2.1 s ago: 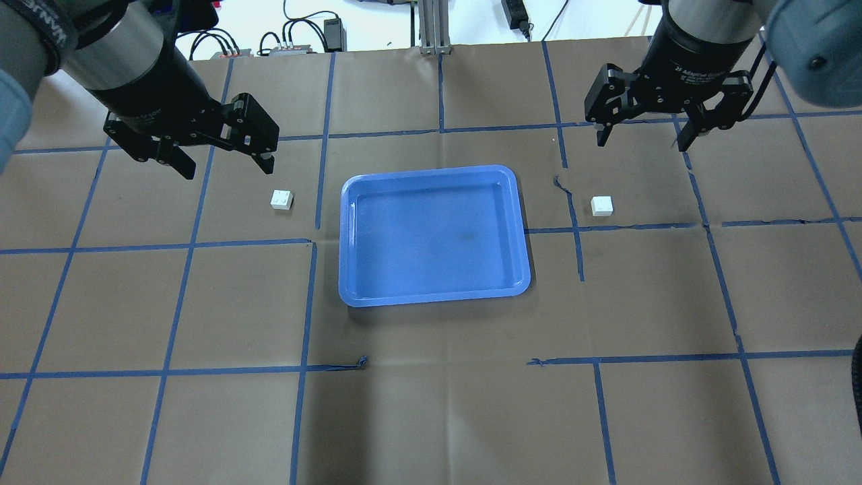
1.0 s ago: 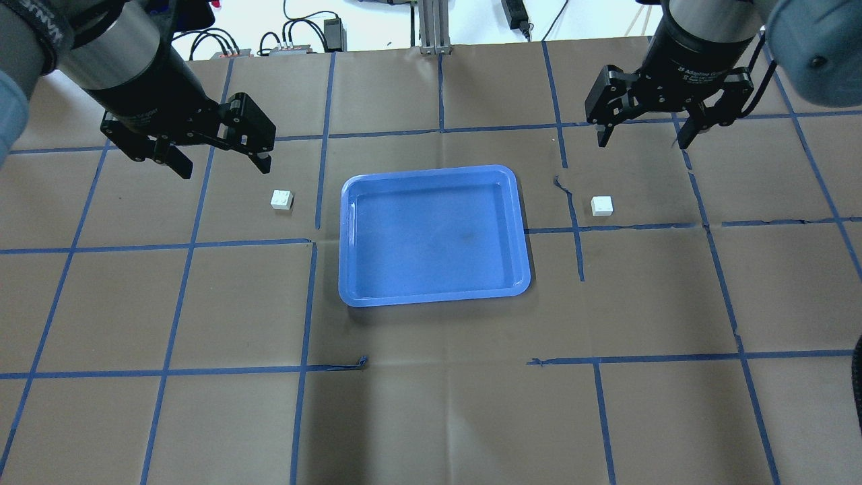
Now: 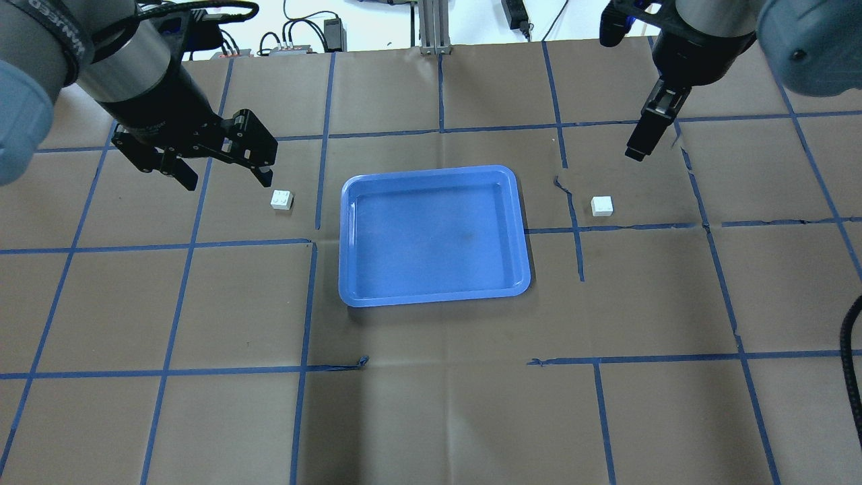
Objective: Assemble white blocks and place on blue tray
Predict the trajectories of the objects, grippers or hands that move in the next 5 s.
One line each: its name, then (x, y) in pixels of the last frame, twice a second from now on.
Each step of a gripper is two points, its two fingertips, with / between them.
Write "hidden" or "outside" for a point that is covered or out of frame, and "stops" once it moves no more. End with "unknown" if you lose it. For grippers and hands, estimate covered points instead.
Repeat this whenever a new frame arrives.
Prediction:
white block: (282, 201) (282, 201) (282, 201) (282, 201) (282, 201) (282, 201) (282, 198) (285, 192) (330, 192) (372, 204) (406, 216)
robot's left gripper: (204, 187)/(270, 184) (234, 178)/(284, 193) (253, 145)/(274, 181) (264, 151)/(263, 190) (280, 167)/(270, 204) (286, 181)/(276, 215) (285, 193)/(280, 208) (283, 186)/(279, 201) (341, 187)/(339, 202) (392, 202)/(392, 218) (418, 209)/(420, 224)
robot's right gripper: (649, 153)/(665, 104) (684, 147)/(674, 98) (665, 144)/(651, 99) (642, 165)/(632, 123) (617, 192)/(611, 151) (605, 213)/(599, 173) (604, 217)/(598, 180) (603, 217)/(598, 185) (604, 214)/(600, 193) (604, 209)/(602, 194) (613, 196)/(610, 180)

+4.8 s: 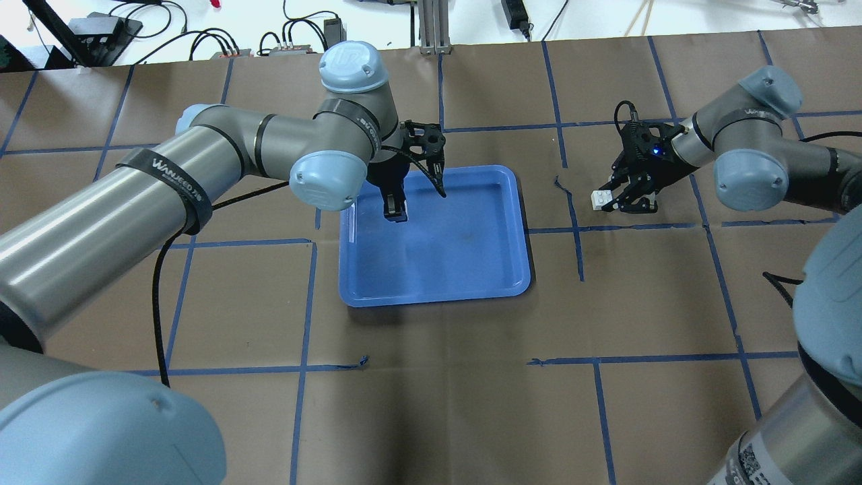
white block: (396, 212) (421, 223) stops
white block: (602, 201) (616, 177) (603, 176) (589, 190) (576, 195) (547, 194) (495, 197) (458, 206) (448, 216) stops
robot's left gripper: (410, 206)/(412, 221) (422, 215)/(424, 230) (422, 211)/(425, 236) (418, 197)/(423, 237) (407, 183)/(413, 225) (352, 154)/(364, 200) (290, 159)/(312, 203) (246, 173)/(288, 202) (233, 181)/(289, 194) (214, 172)/(278, 175) (210, 174)/(276, 172)
robot's right gripper: (608, 203)/(605, 188) (618, 188)/(615, 172) (607, 185)/(604, 167) (594, 201)/(591, 183) (580, 207)/(577, 189) (553, 203)/(551, 185) (488, 206)/(488, 188) (452, 218)/(452, 201) (450, 225)/(450, 208) (449, 228)/(449, 212) (448, 231)/(448, 215)

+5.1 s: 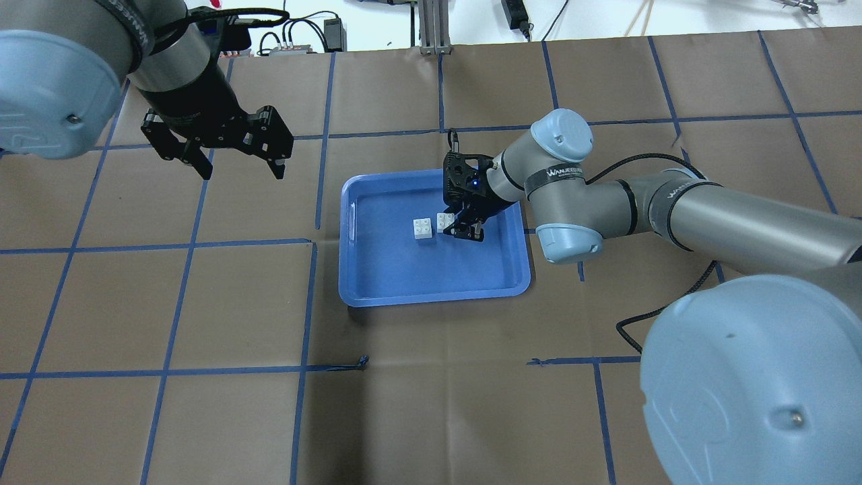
robot's left gripper: (211, 175)/(277, 173) (206, 171)/(272, 169) (202, 154)/(270, 152) (202, 142)/(269, 140) (200, 143)/(267, 142) (201, 146)/(268, 144) (200, 146)/(267, 144) (200, 146)/(267, 144) (200, 146)/(267, 144) (196, 147)/(263, 144) (193, 147)/(260, 144)
robot's right gripper: (447, 231)/(447, 215) (444, 231)/(444, 215) (440, 233)/(440, 217) (439, 235)/(440, 219) (440, 236)/(440, 220) (440, 236)/(440, 220) (440, 237)/(440, 218) (440, 237)/(440, 217) (443, 237)/(445, 199) (468, 223)/(472, 180) (512, 204)/(531, 164)

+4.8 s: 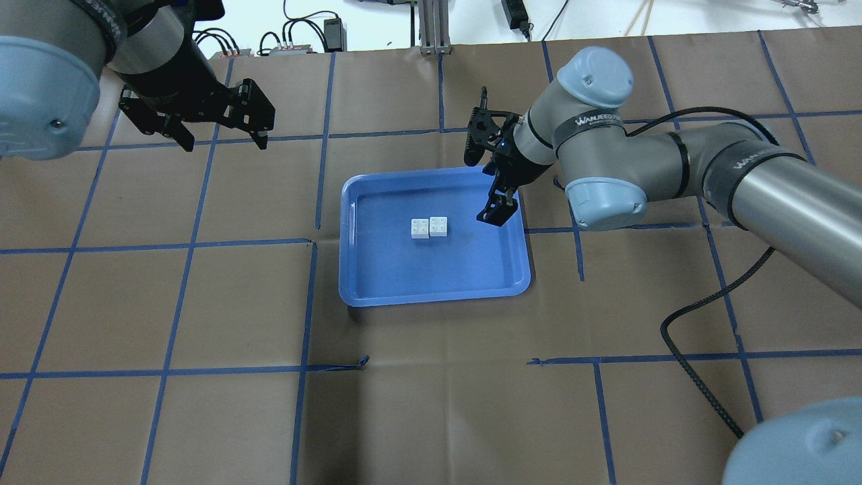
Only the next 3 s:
robot's right gripper: (495, 213)/(505, 171) (528, 186)/(562, 151) (562, 136)/(619, 115) (611, 110)/(683, 104) (617, 108)/(694, 115) (611, 124)/(687, 133) (607, 142)/(682, 151)

